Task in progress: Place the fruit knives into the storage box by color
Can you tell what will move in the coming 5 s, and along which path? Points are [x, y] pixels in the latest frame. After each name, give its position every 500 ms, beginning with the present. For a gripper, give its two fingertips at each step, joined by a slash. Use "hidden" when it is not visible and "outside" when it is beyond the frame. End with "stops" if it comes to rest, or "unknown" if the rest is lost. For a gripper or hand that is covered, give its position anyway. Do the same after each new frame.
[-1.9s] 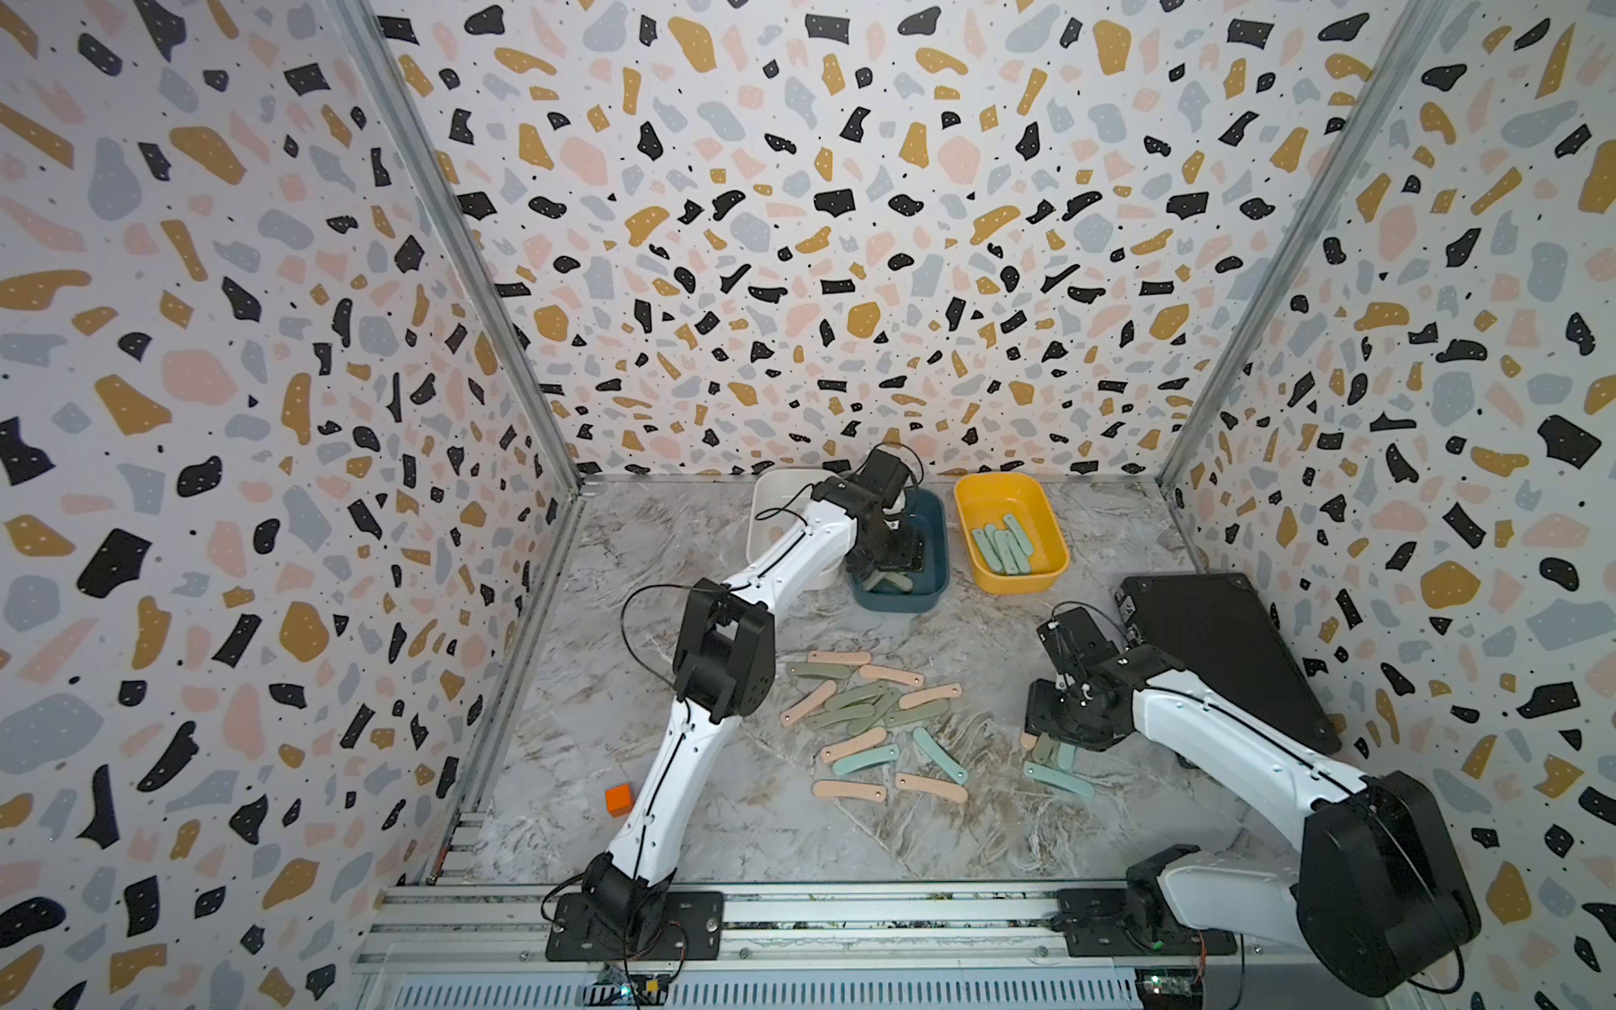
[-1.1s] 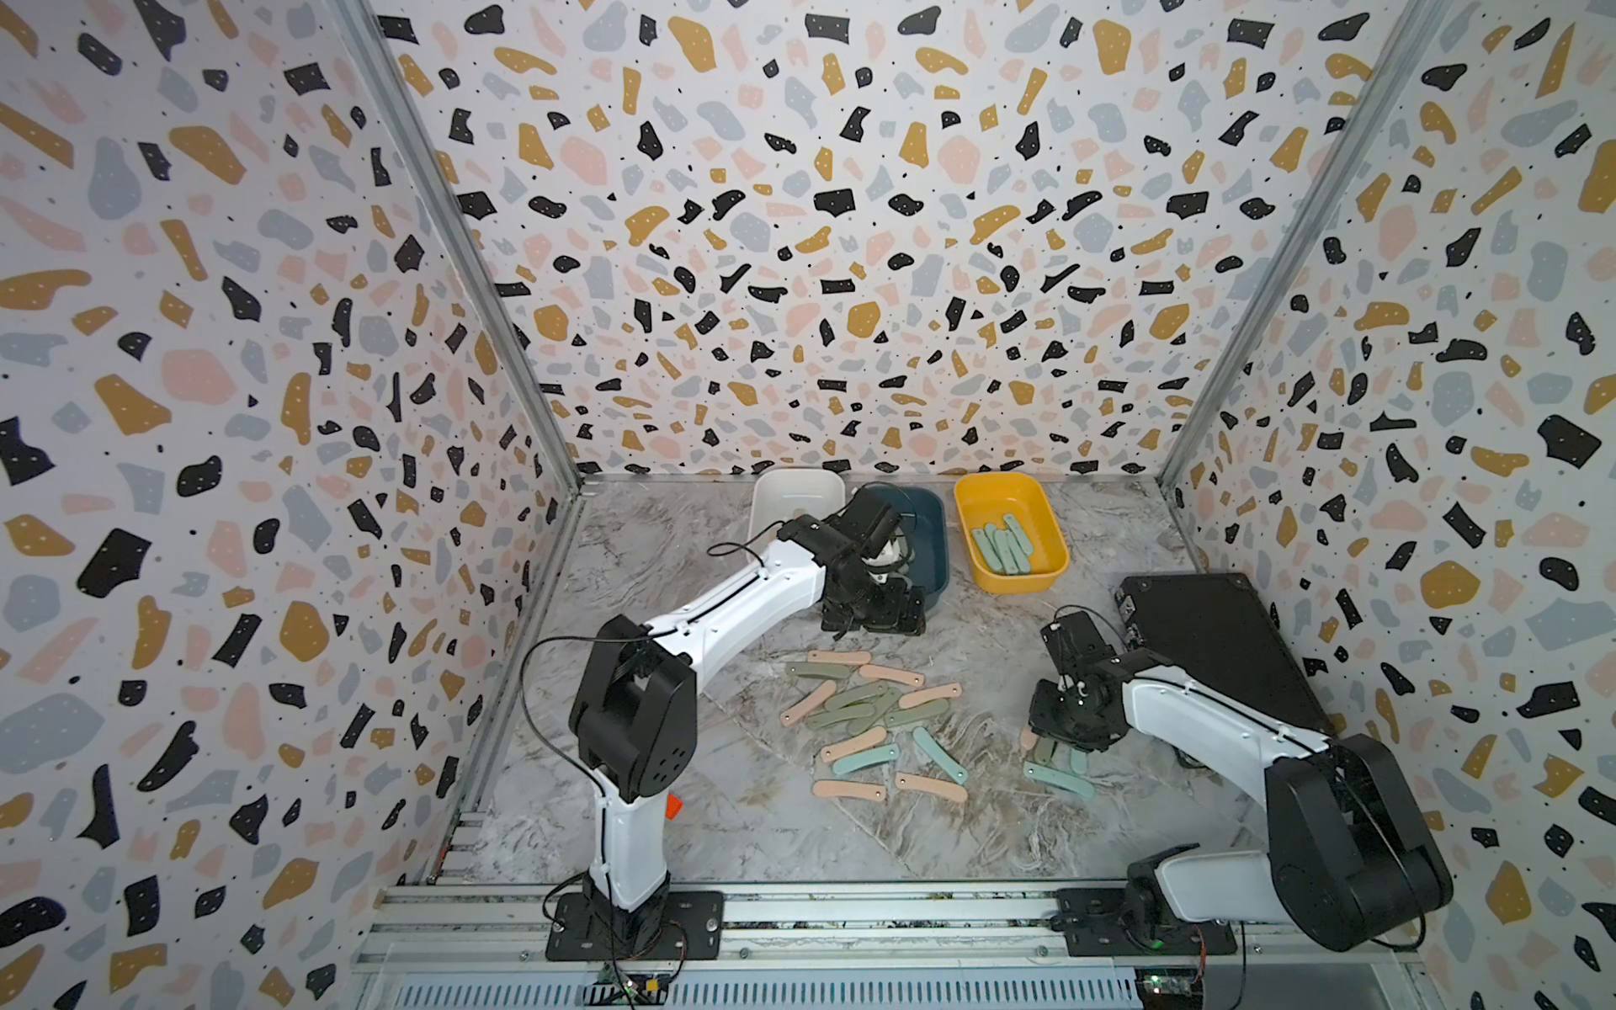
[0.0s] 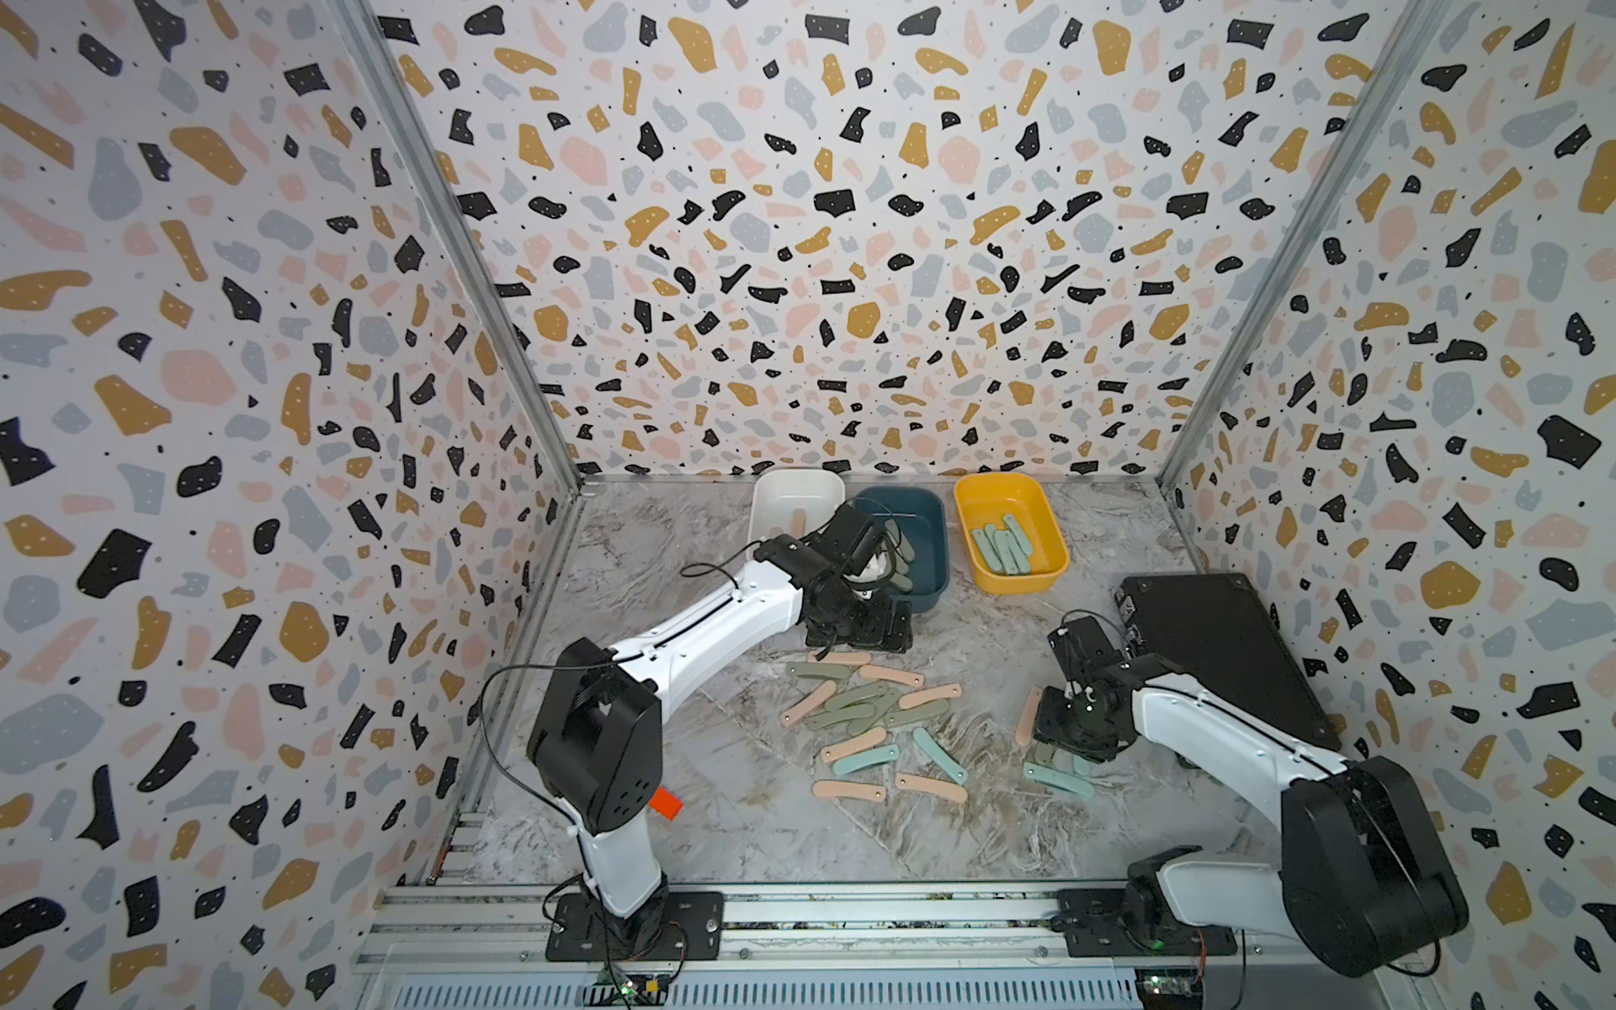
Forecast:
olive green knife: [1048, 737] [1048, 732] [1039, 696] [1024, 654] [960, 578] [934, 572] [917, 566] [913, 561] stops
robot's left gripper: [850, 637]/[910, 641] [845, 641]/[905, 646] [833, 647]/[894, 652] [814, 653]/[875, 654] [781, 666]/[843, 662] [776, 681]/[838, 674] [774, 705]/[835, 696] [760, 731]/[822, 721] [774, 716]/[810, 714] stops
robot's right gripper: [1038, 730]/[1067, 743] [1038, 732]/[1054, 739] [1037, 707]/[1053, 713] [1009, 646]/[1024, 651] [923, 549]/[936, 551] [890, 558]/[923, 558] [928, 617]/[977, 615] [964, 680]/[1012, 680] [963, 691]/[1012, 692] stops

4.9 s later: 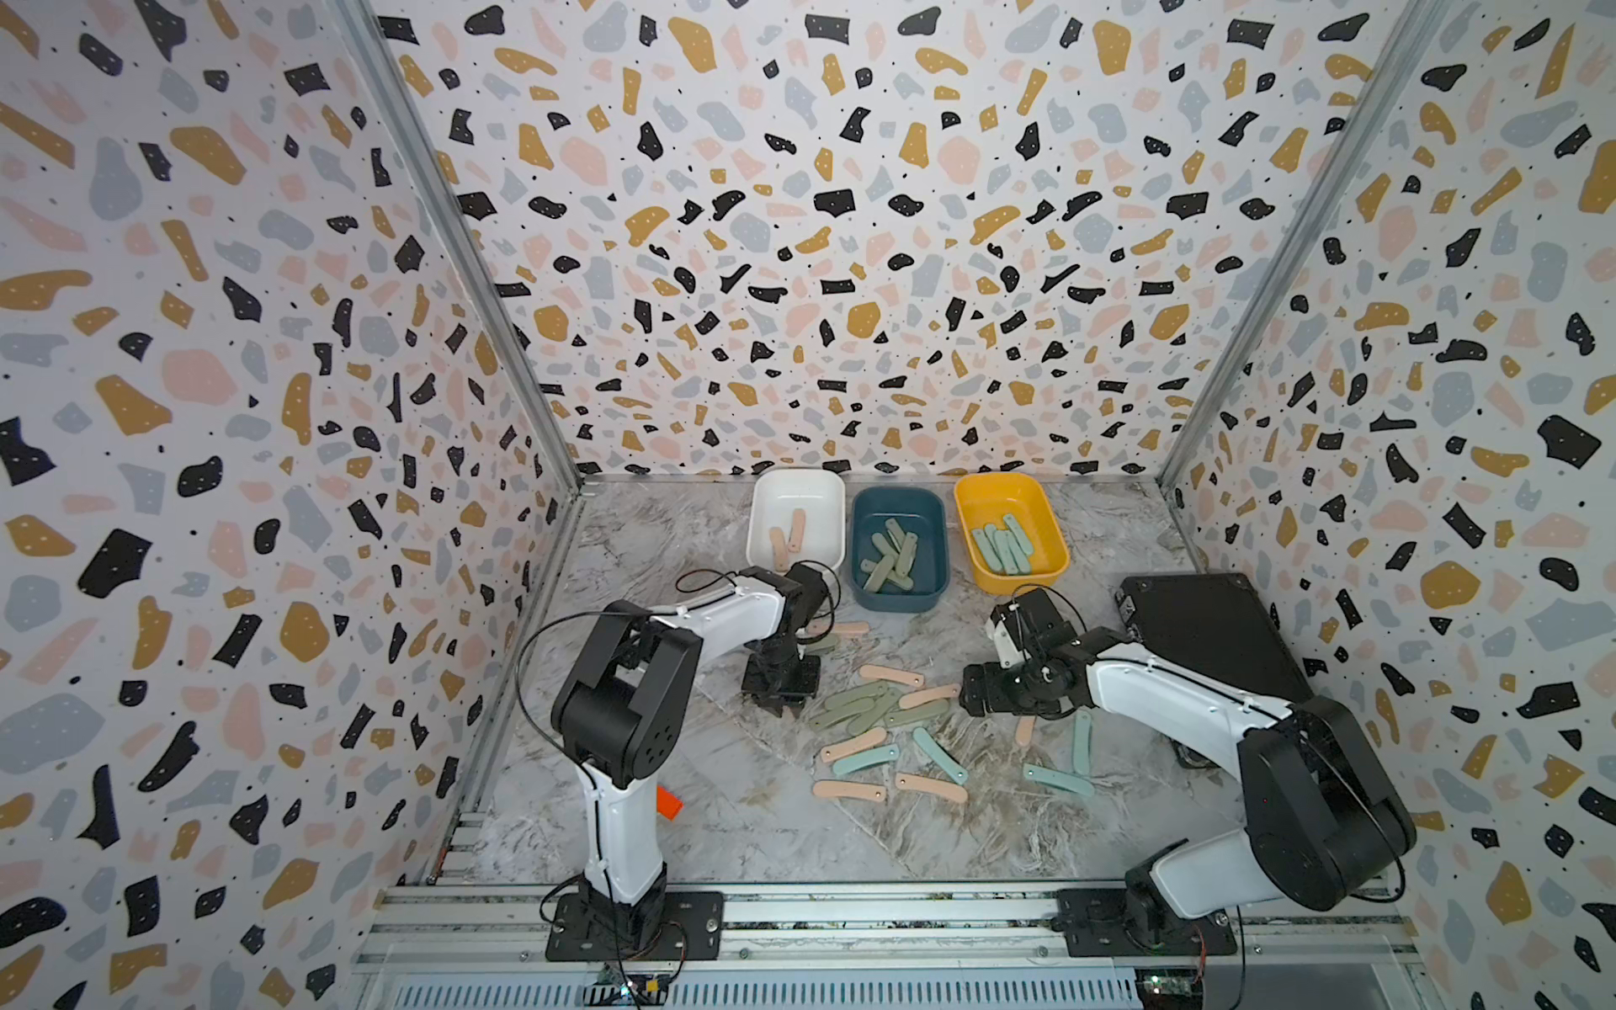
pink knife: [790, 699] [791, 693] [794, 660] [790, 550] hidden [778, 545] stops
robot's left gripper: [785, 714]/[798, 715] [787, 695]/[813, 697] [790, 677]/[801, 678] [788, 546]/[798, 546] [776, 552]/[812, 553] [807, 631]/[857, 644] [802, 708]/[848, 726] [809, 713]/[836, 725] [820, 716]/[831, 721] stops

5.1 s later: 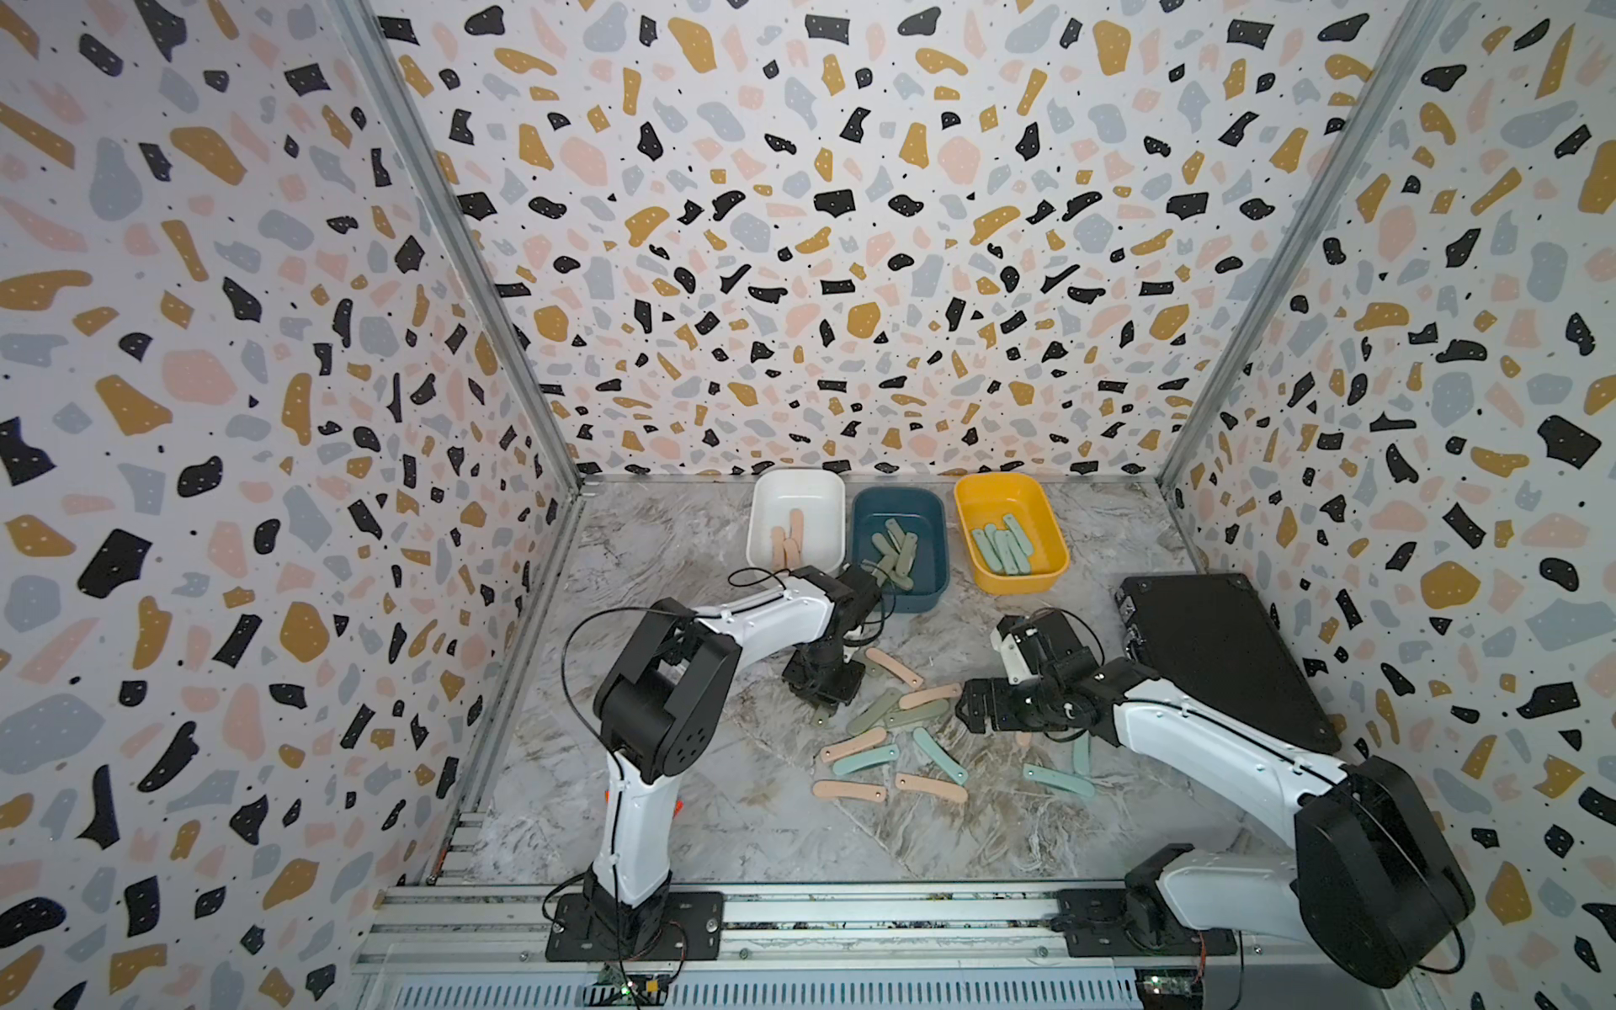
olive green knife: [821, 694] [856, 593] [870, 577] [869, 568] hidden hidden [864, 563] hidden hidden hidden hidden
pink knife: [1028, 717] [1028, 717] [1028, 717] [1028, 717] [1028, 717] [1028, 717] [1028, 717] [991, 693] [956, 687] [951, 684] [929, 657]
robot's left gripper: [824, 706]/[833, 710] [864, 591]/[875, 592] [874, 568]/[884, 569] [853, 553]/[906, 557] [832, 615]/[894, 621] [833, 619]/[894, 624] [833, 630]/[892, 630] [888, 644]/[936, 631] [935, 663]/[963, 652] [945, 678]/[955, 673] [924, 628]/[925, 627]
robot's right gripper: [956, 708]/[1010, 709] [957, 699]/[1012, 700] [962, 694]/[1017, 696] [985, 701]/[1038, 706] [1007, 720]/[1052, 729] [1014, 728]/[1042, 736] [1018, 732]/[1032, 736] [984, 706]/[996, 708] [952, 704]/[962, 704] [946, 705]/[955, 704] [932, 700]/[972, 694]

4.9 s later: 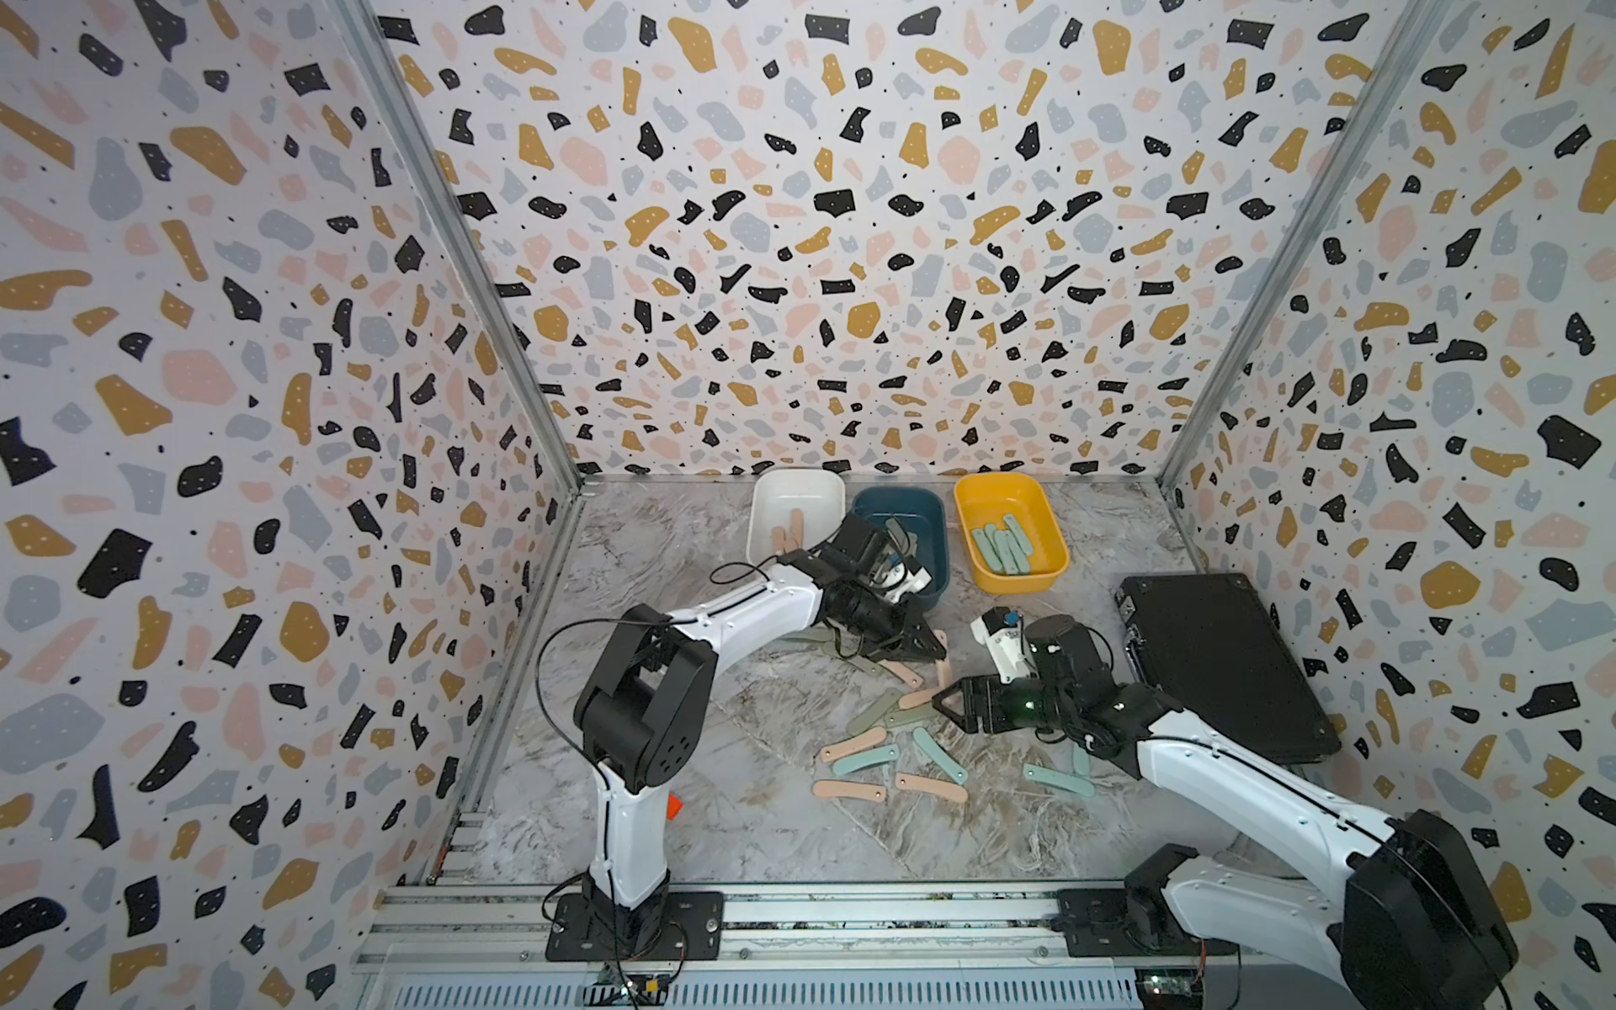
pink knife: [894, 667] [894, 667] [894, 667] [894, 667] [894, 667] [894, 667] [900, 669] [871, 607] [836, 561] [819, 546] [817, 541]
pink knife: [942, 667] [846, 591] [790, 544] [798, 543] stops
robot's left gripper: [938, 651]/[940, 650] [792, 522]/[794, 522] [796, 520]/[798, 520] [798, 529]/[816, 525] [782, 546]/[830, 525] [782, 628]/[832, 603] [779, 628]/[829, 603] [773, 628]/[821, 599] [747, 645]/[795, 613] [745, 660]/[793, 629] [741, 663]/[792, 634]
robot's right gripper: [934, 700]/[967, 696] [929, 706]/[978, 698] [932, 708]/[981, 699] [936, 697]/[975, 690] [917, 666]/[945, 658] [896, 674]/[922, 661] [903, 666]/[915, 660] [891, 637]/[903, 633] [828, 568]/[839, 565] [810, 536]/[821, 532] [810, 549]/[833, 540]

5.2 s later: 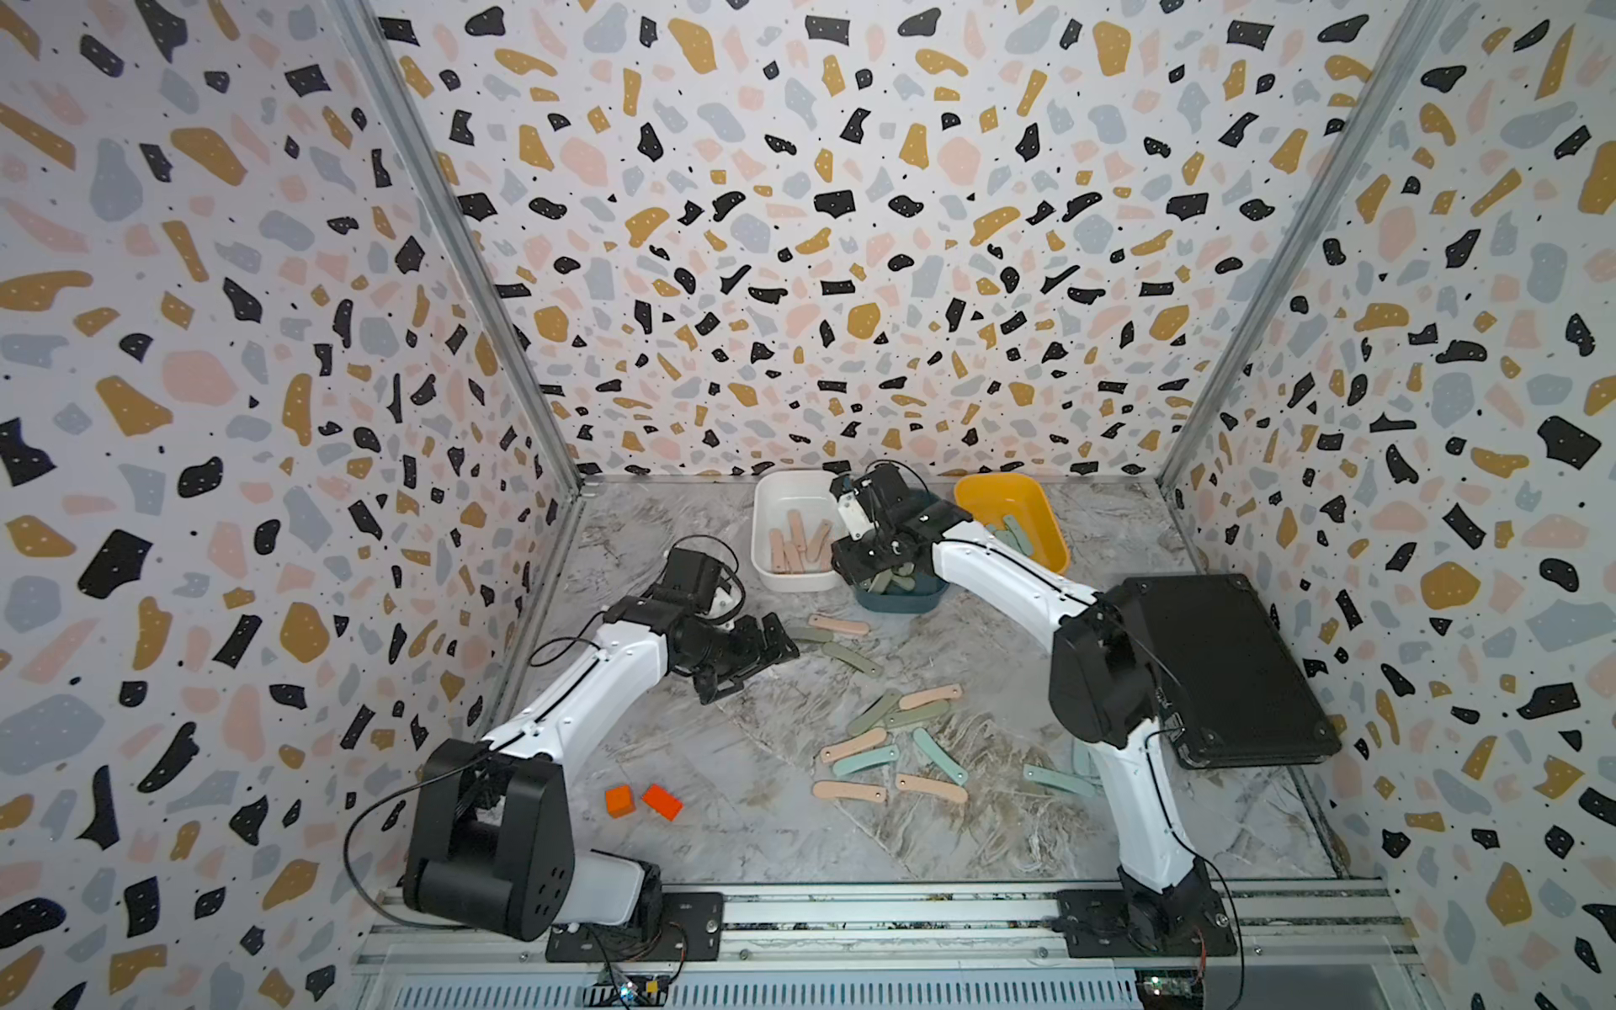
olive green knife: [853, 656] [853, 656] [853, 656] [864, 632] [881, 559] stops
pink knife: [929, 694] [929, 694] [929, 694] [929, 694] [929, 694] [929, 694] [929, 694] [920, 689] [912, 684] [910, 675] [908, 666]
robot's left gripper: [743, 682]/[794, 653] [742, 708]/[793, 678] [745, 712]/[795, 682] [747, 699]/[798, 671] [762, 692]/[814, 670] [791, 701]/[847, 694] [802, 738]/[859, 736] [806, 737]/[863, 732] [806, 730]/[863, 726] [798, 732]/[855, 727] [791, 719]/[844, 702]
robot's right gripper: [829, 562]/[853, 552] [839, 652]/[863, 637] [844, 656]/[857, 646] [859, 623]/[870, 616] [883, 543]/[894, 540] [899, 556]/[931, 548] [945, 726]/[972, 721] [908, 695]/[942, 693] [902, 679]/[925, 676] [915, 691]/[934, 685] [920, 692]/[932, 689]

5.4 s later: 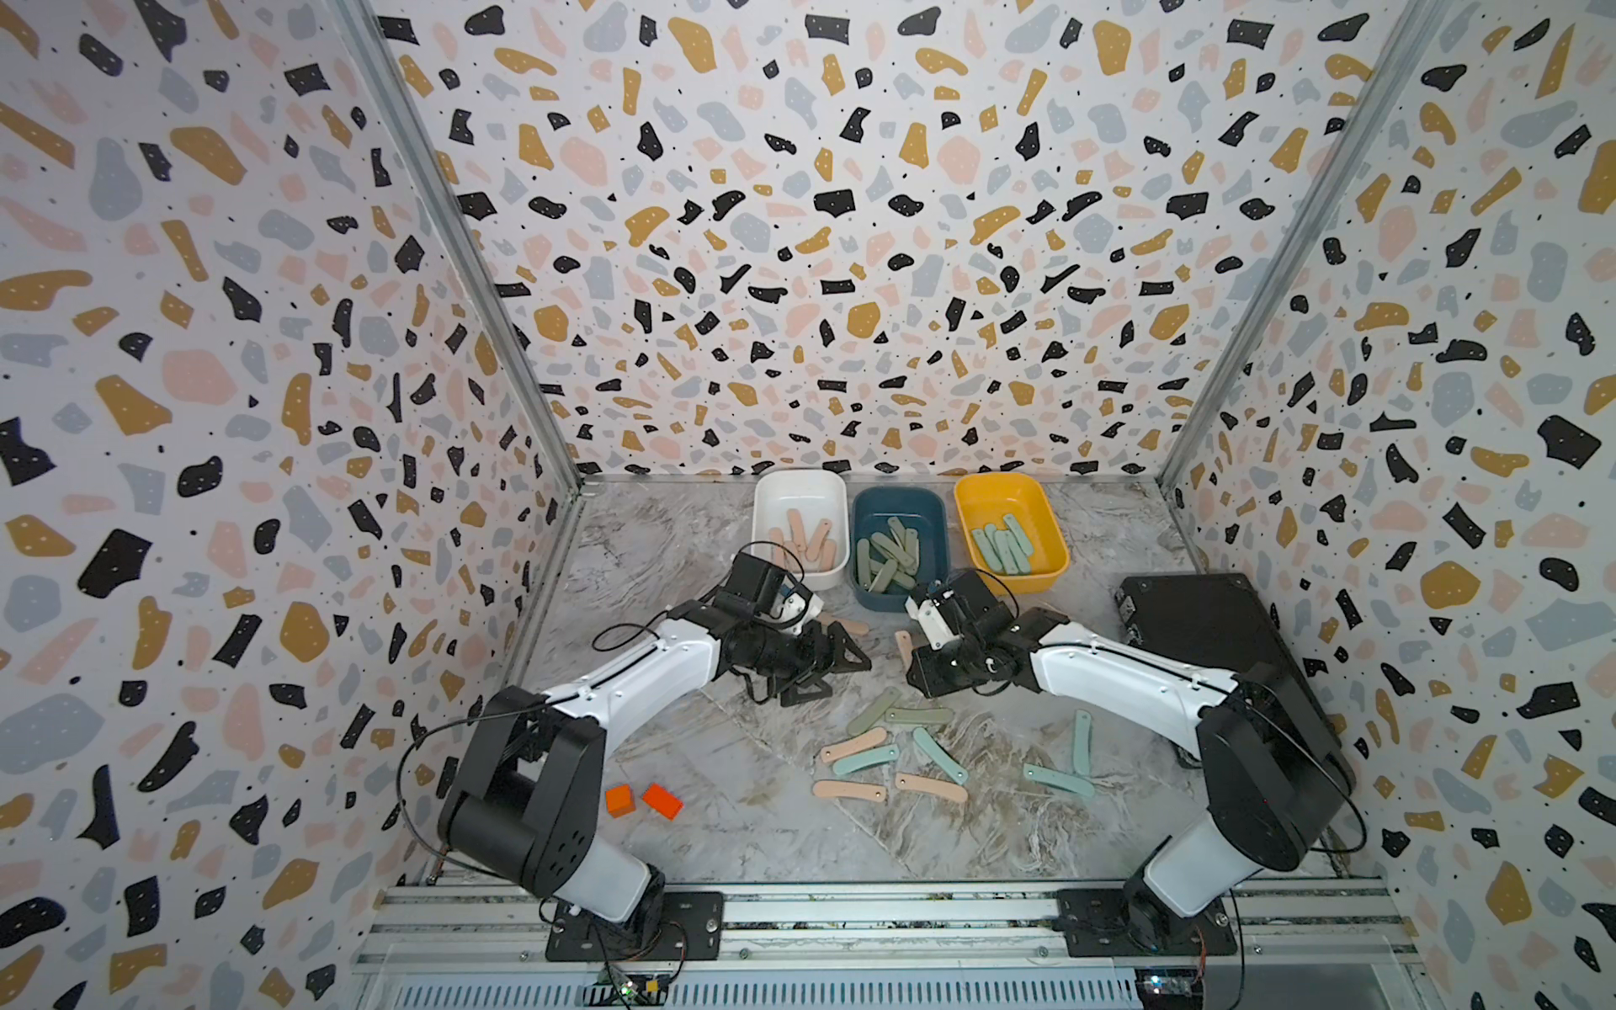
pink knife: [906, 659] [883, 657] [872, 656] [863, 653] [829, 602] [798, 538] stops
robot's left gripper: [833, 687]/[867, 664] [856, 666]/[873, 651] [866, 662]/[871, 657] [869, 662]/[871, 660] [811, 577]/[814, 575] [797, 517]/[800, 515] [808, 521]/[810, 519] [783, 533]/[820, 502] [767, 609]/[811, 577] [762, 619]/[807, 588] [754, 639]/[800, 608]
robot's right gripper: [904, 677]/[916, 675] [877, 676]/[886, 674] [867, 682]/[875, 680] [863, 684]/[880, 679] [876, 692]/[923, 674] [896, 680]/[944, 665] [894, 667]/[937, 653] [884, 649]/[914, 637] [858, 642]/[887, 624] [843, 637]/[875, 614] [832, 631]/[851, 616]

